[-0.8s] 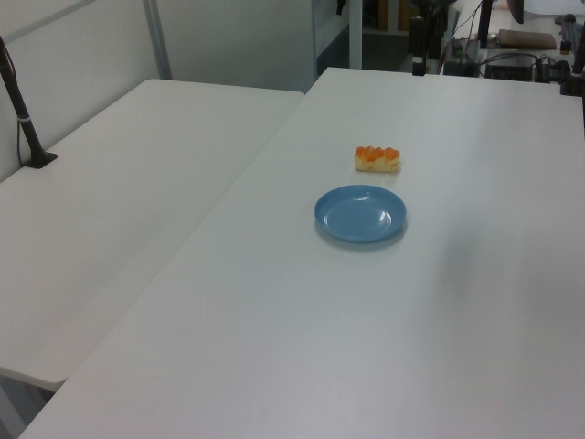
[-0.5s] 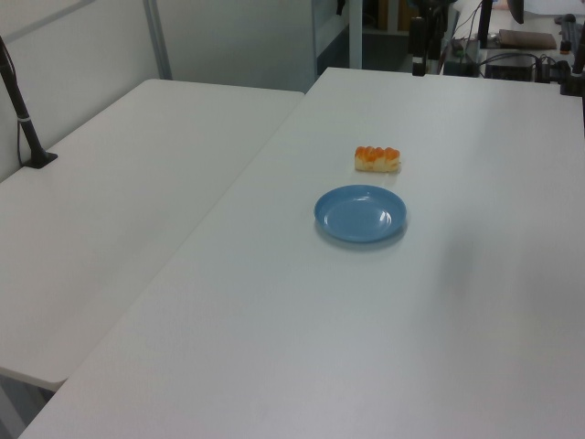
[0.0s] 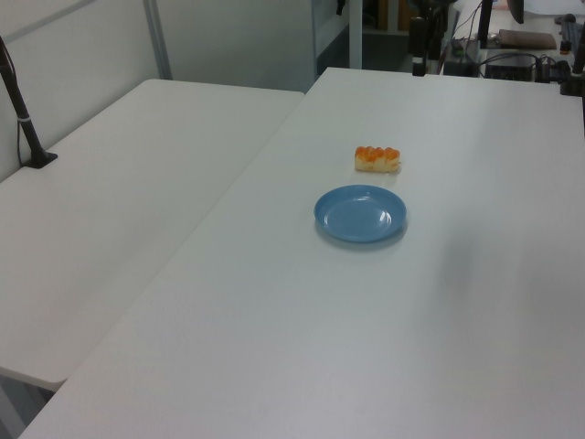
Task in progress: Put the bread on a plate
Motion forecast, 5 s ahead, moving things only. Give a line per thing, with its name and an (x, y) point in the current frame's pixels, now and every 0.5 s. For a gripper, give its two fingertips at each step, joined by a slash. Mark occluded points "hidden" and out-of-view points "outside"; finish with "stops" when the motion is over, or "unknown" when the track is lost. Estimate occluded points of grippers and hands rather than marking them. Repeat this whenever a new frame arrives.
orange-topped bread roll: (378, 159) (378, 159) (378, 159) (378, 159) (378, 159) (378, 159) (378, 159) (377, 159) (372, 161) (363, 183) (354, 202)
gripper: (433, 60)/(419, 75) (433, 61)/(419, 76) (426, 64)/(415, 79) (407, 84)/(393, 99) (392, 110)/(378, 126) (384, 137)/(372, 154) (383, 138)/(374, 156) (379, 154)/(371, 169) (373, 156)/(366, 165) (363, 161)/(356, 172) (355, 199)/(346, 210)

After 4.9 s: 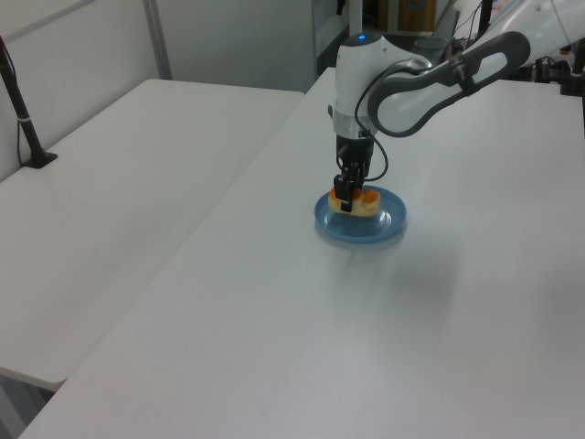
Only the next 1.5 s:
gripper: (356, 197)/(347, 208) (355, 200)/(343, 212) (355, 192)/(338, 213) (380, 121)/(363, 141)

